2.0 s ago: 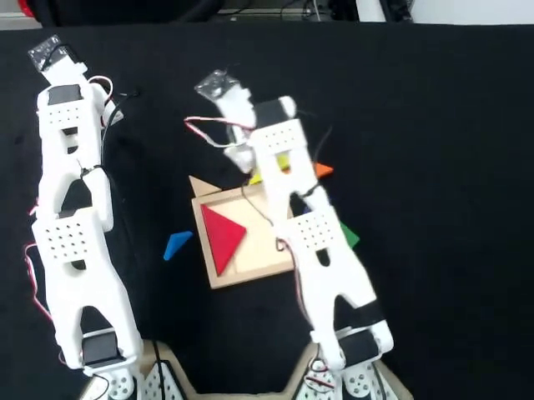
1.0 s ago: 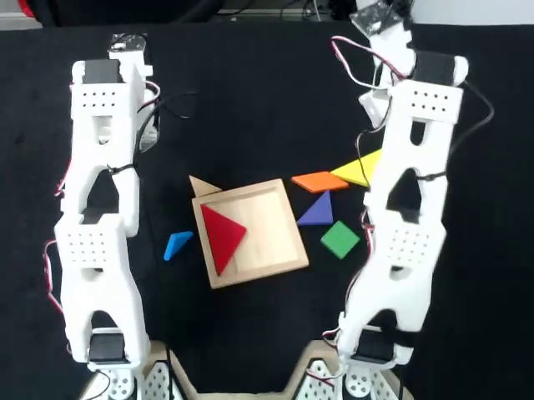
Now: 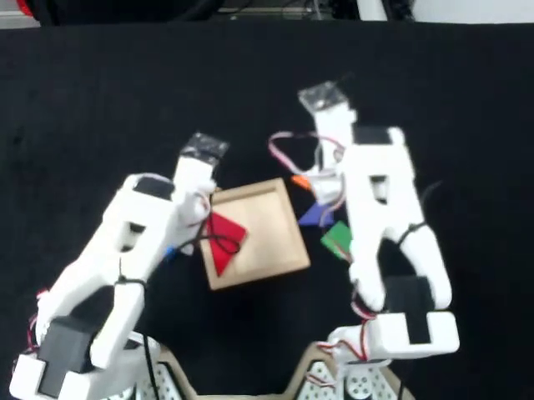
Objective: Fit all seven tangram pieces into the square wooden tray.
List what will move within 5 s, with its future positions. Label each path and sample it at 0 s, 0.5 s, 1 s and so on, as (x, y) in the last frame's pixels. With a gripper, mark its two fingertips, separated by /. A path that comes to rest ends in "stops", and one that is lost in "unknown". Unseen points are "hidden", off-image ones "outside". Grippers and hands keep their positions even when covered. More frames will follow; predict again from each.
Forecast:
large yellow triangle: hidden hidden hidden (367, 169) (367, 169) (366, 172) (365, 179) (364, 184) stops
left gripper: (185, 235)/(194, 237) (188, 230)/(198, 232) (192, 225)/(201, 226) (183, 218)/(192, 219) (162, 204)/(171, 205) (155, 192)/(164, 192) stops
right gripper: (345, 188)/(335, 192) (355, 188)/(345, 191) (365, 188)/(355, 190) (380, 178)/(370, 179) (397, 162)/(387, 164) (397, 161)/(388, 167) (392, 165)/(383, 171) (407, 173)/(399, 183) (452, 190)/(446, 204) (423, 185)/(418, 208) (385, 177)/(379, 208)

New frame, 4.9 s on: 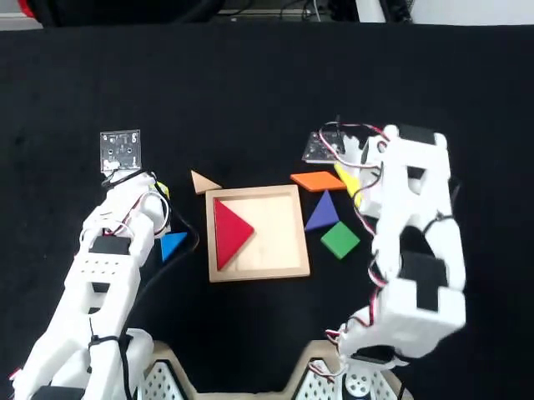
large yellow triangle: (365, 187) (365, 187) (365, 187) (365, 187) (365, 186) (351, 188) (338, 210) (336, 215) (331, 209) (304, 213) (314, 217)
orange parallelogram: (319, 181) (319, 181) (319, 181) (319, 181) (319, 181) (309, 178) (300, 177) (298, 176) (297, 173) (295, 170) (291, 165)
purple triangle: (323, 213) (323, 213) (323, 213) (323, 213) (323, 213) (322, 215) (312, 237) (310, 254) stops
green square: (340, 240) (340, 240) (340, 240) (340, 240) (340, 240) (340, 240) (342, 244) (347, 250) stops
right gripper: (385, 177)/(380, 208) (381, 176)/(376, 208) (377, 176)/(372, 207) (380, 175)/(373, 203) (378, 176)/(373, 201) (374, 186)/(370, 205) (374, 205)/(370, 219) (369, 202)/(364, 215) (358, 195)/(352, 206) (320, 195)/(312, 205) (331, 191)/(321, 199)

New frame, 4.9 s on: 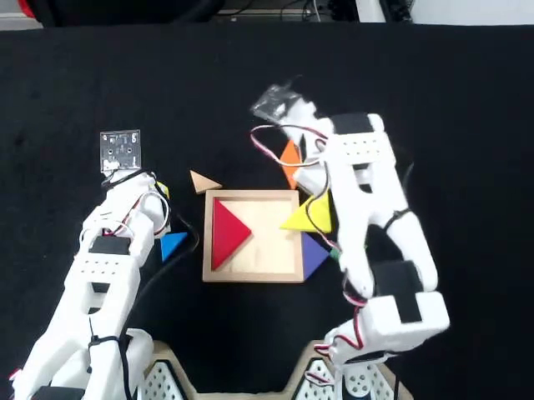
large yellow triangle: (314, 217) (313, 219) (313, 222) (316, 226) (319, 228) (319, 229) (322, 230) (323, 228) (324, 227) (325, 224) (324, 221)
right gripper: (330, 190)/(321, 198) (331, 195)/(322, 203) (332, 200)/(323, 208) (325, 206)/(316, 214) (331, 199)/(317, 207) (339, 215)/(316, 223) (339, 222)/(311, 233) (339, 221)/(311, 233) (338, 219)/(310, 233) (338, 216)/(310, 233) (345, 210)/(322, 223)

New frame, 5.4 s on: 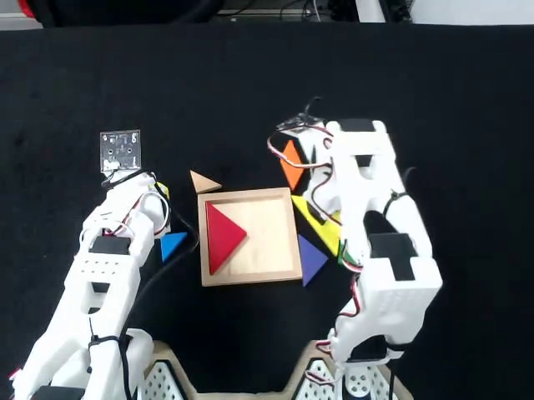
large yellow triangle: (324, 221) (324, 220) (328, 217) (329, 215) (326, 210) (309, 216) (283, 229) (257, 242) (252, 259) stops
left gripper: (154, 188)/(164, 189) (154, 188)/(164, 189) (154, 188)/(164, 189) (154, 188)/(164, 189) (154, 188)/(164, 189) (144, 190)/(154, 190) (127, 192)/(137, 192) (110, 194)/(120, 193) stops
right gripper: (344, 210)/(320, 223) (338, 207)/(311, 225) (337, 205)/(316, 223) (337, 204)/(318, 221) (335, 200)/(317, 218) (318, 205)/(304, 226) (293, 218)/(284, 241) (267, 230)/(264, 257) (260, 245)/(260, 272) (268, 235)/(266, 256) (269, 231)/(265, 247)

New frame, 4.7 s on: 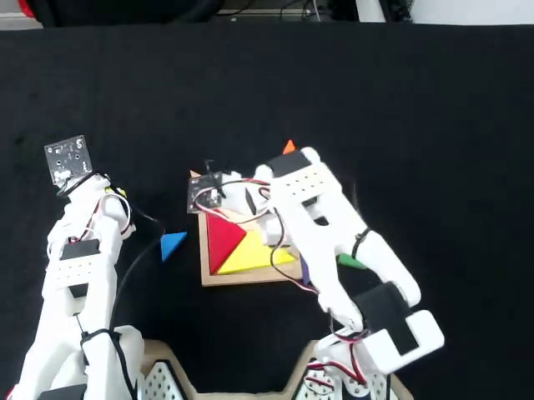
left gripper: (110, 194)/(120, 193) (110, 194)/(120, 193) (110, 194)/(120, 193) (110, 194)/(120, 193) (128, 190)/(139, 189) (163, 208)/(173, 208) (163, 202)/(173, 202) stops
right gripper: (271, 232)/(268, 250) (268, 230)/(263, 245) (265, 228)/(258, 239) (259, 232)/(251, 242) (309, 170)/(299, 177) (340, 185)/(329, 189) (322, 169)/(307, 174) (307, 169)/(288, 179) (305, 166)/(282, 178) (304, 162)/(281, 175) (305, 158)/(284, 168)

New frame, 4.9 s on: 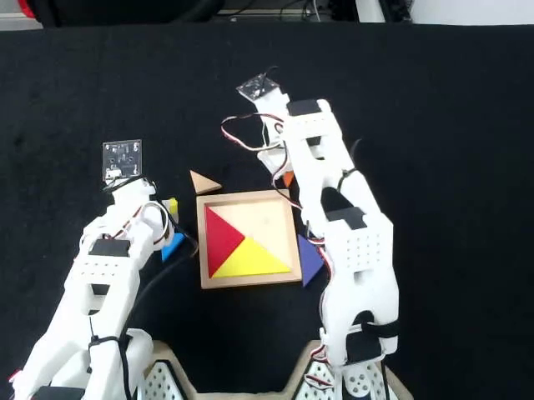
orange parallelogram: (292, 164) (302, 158) (305, 162) (309, 166) (318, 174) (328, 181) (335, 188) (335, 194) (335, 200) stops
right gripper: (303, 158)/(281, 169) (312, 155)/(293, 166) (314, 157)/(296, 169) (318, 161)/(300, 173) (328, 168)/(309, 178) (337, 175)/(318, 183) (345, 182)/(325, 189) (345, 188)/(325, 196) (345, 195)/(326, 203) (346, 198)/(327, 209) (345, 196)/(325, 210)

